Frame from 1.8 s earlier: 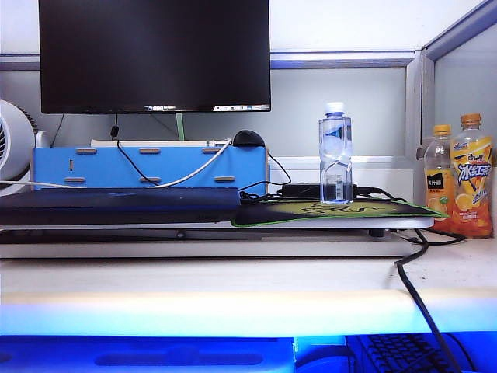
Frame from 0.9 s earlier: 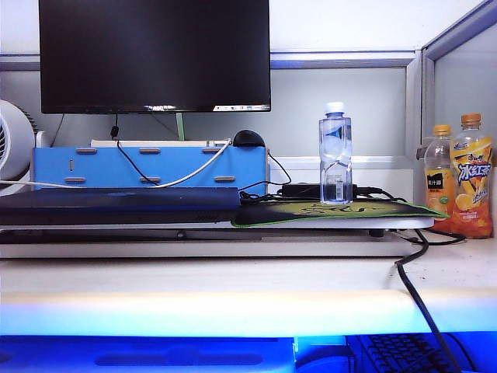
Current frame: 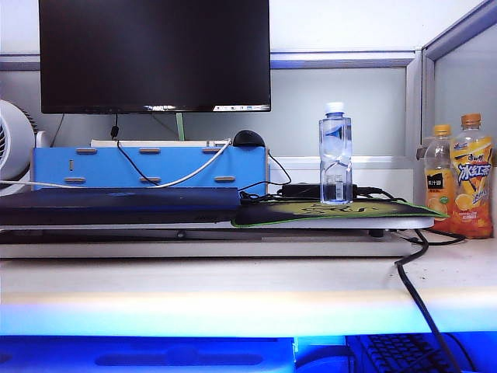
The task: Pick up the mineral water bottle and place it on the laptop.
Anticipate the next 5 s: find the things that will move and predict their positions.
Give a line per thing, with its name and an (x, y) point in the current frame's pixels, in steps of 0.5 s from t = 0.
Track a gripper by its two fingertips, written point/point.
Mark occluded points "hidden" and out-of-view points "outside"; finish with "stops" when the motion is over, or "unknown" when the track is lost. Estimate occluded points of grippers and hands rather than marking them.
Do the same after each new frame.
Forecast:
clear mineral water bottle with white cap: (335, 155) (335, 155) (335, 155) (335, 155) (335, 155) (335, 155) (336, 154) (336, 137) (292, 88) (218, 50) (176, 102)
robot's right gripper: outside outside (359, 45)/(412, 47) (329, 112)/(376, 107) (322, 128)/(366, 120) (319, 141)/(361, 133) (318, 157)/(359, 148) (329, 151)/(344, 147) (302, 59)/(316, 58) (204, 30)/(219, 34) (166, 96)/(181, 99)

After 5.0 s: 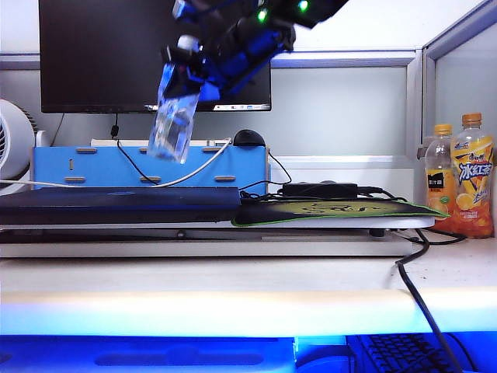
clear mineral water bottle with white cap: (176, 102) (172, 125) (169, 135) stops
robot's right gripper: (166, 95)/(181, 99) (159, 127)/(175, 129) (138, 120)/(183, 127) (141, 60)/(183, 71) outside outside outside outside outside outside outside

